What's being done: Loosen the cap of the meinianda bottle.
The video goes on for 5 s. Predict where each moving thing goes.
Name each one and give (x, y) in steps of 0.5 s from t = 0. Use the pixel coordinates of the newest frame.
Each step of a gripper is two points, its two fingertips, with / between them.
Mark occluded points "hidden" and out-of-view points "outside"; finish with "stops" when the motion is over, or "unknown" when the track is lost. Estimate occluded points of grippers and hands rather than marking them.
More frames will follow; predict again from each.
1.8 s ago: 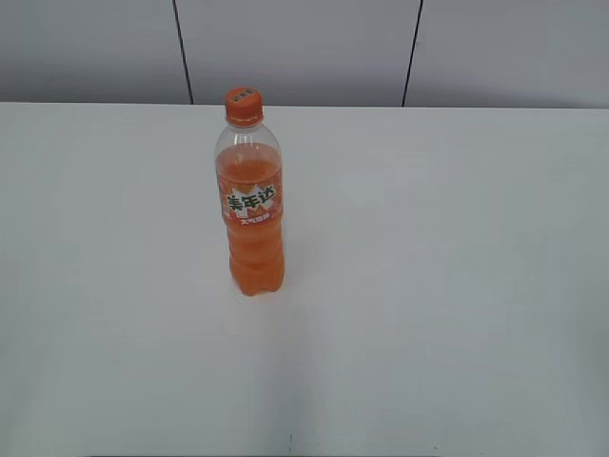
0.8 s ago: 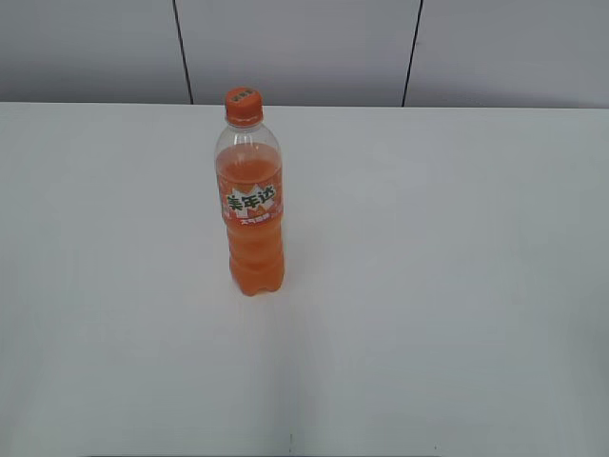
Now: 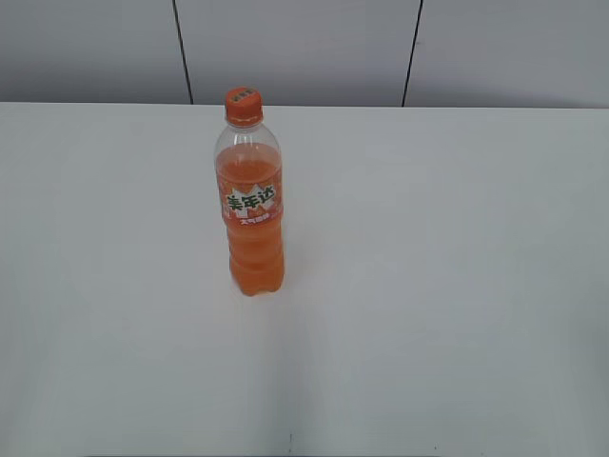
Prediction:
robot's left gripper: outside outside outside outside outside outside outside outside outside outside outside/(5, 102)

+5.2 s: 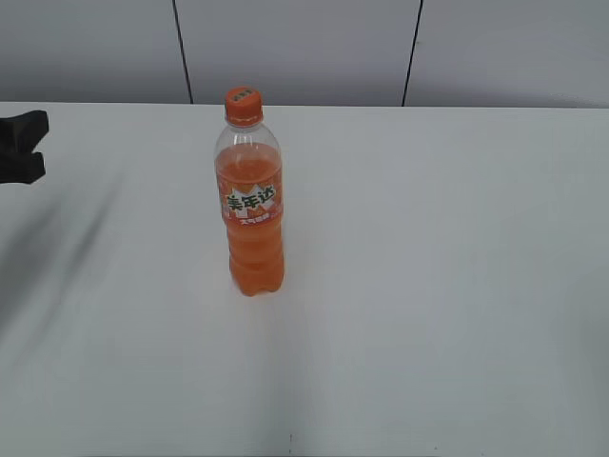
robot's left gripper: outside/(39, 115) (51, 129)/(84, 143) (117, 164)/(139, 185) (147, 185)/(162, 206) (181, 213)/(191, 237) (205, 221)/(216, 253) (233, 209)/(244, 242) (263, 219)/(274, 254) (263, 216)/(275, 250) (264, 219)/(273, 246) (266, 221)/(274, 248)

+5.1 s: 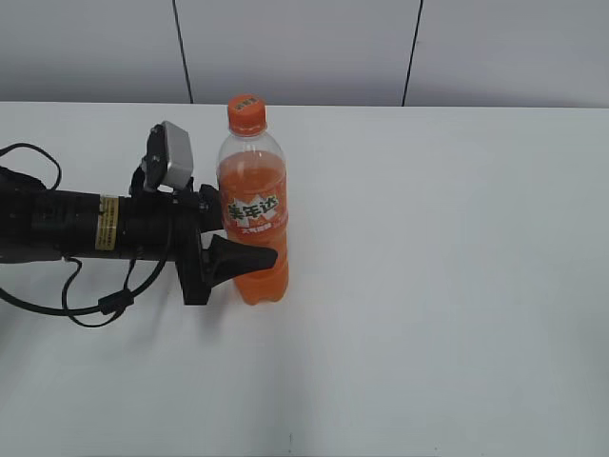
orange Mirinda soda bottle: (254, 208) (258, 227) stops
robot's left gripper: (268, 225)/(275, 254) (273, 244)/(275, 276) stops
robot's right gripper: outside outside outside outside outside outside outside outside outside (330, 19)/(382, 6) (233, 81)/(285, 61)

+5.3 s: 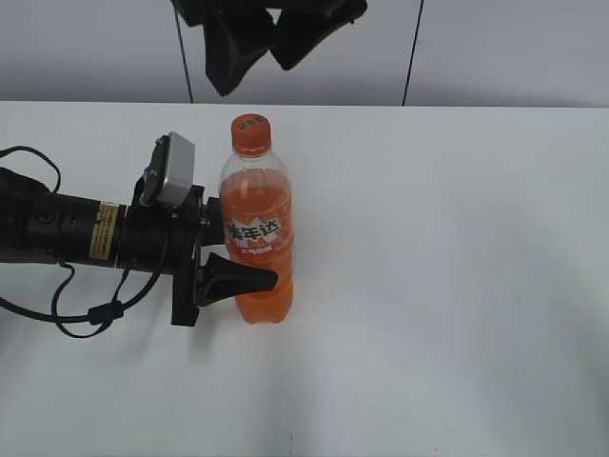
robot's right gripper: (225, 86)/(277, 66) (231, 105)/(281, 85) (227, 111)/(278, 93) (229, 130)/(279, 111) (223, 141)/(273, 122) (231, 138)/(268, 124) (234, 137)/(263, 126) (235, 140)/(258, 124) (246, 145)/(247, 119) (252, 146)/(243, 118) (258, 155)/(248, 102)

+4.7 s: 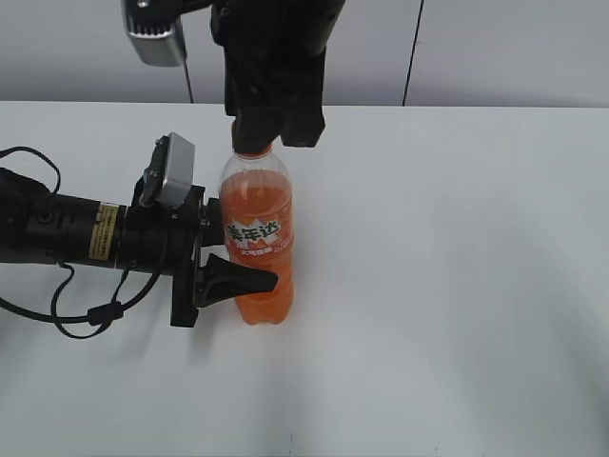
robot's right gripper: (252, 146)/(244, 117) (247, 146)/(252, 93) (214, 118)/(279, 107) (221, 118)/(273, 113) (228, 126)/(275, 120) (223, 144)/(266, 138) (228, 144)/(264, 138) (235, 149)/(258, 133) (240, 155)/(247, 130) (264, 150)/(261, 122) (263, 151)/(258, 122)

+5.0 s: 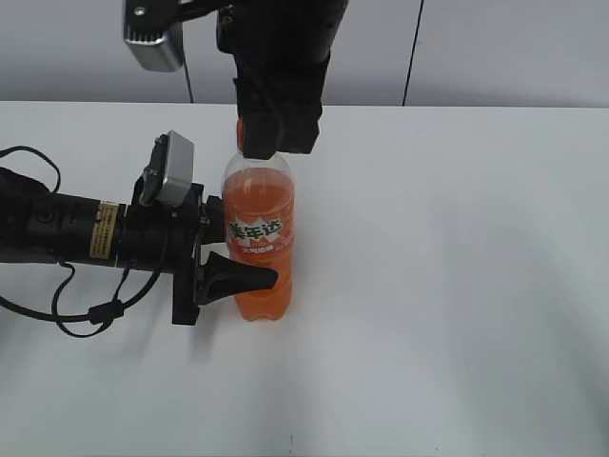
robot's right gripper: (264, 151)/(258, 122) (262, 152)/(254, 99) (225, 118)/(279, 94) (221, 116)/(287, 110) (224, 124)/(288, 117) (232, 136)/(268, 132) (235, 139)/(264, 129) (247, 145)/(253, 119) (256, 145)/(249, 117) (261, 154)/(253, 105) (229, 102)/(248, 53)

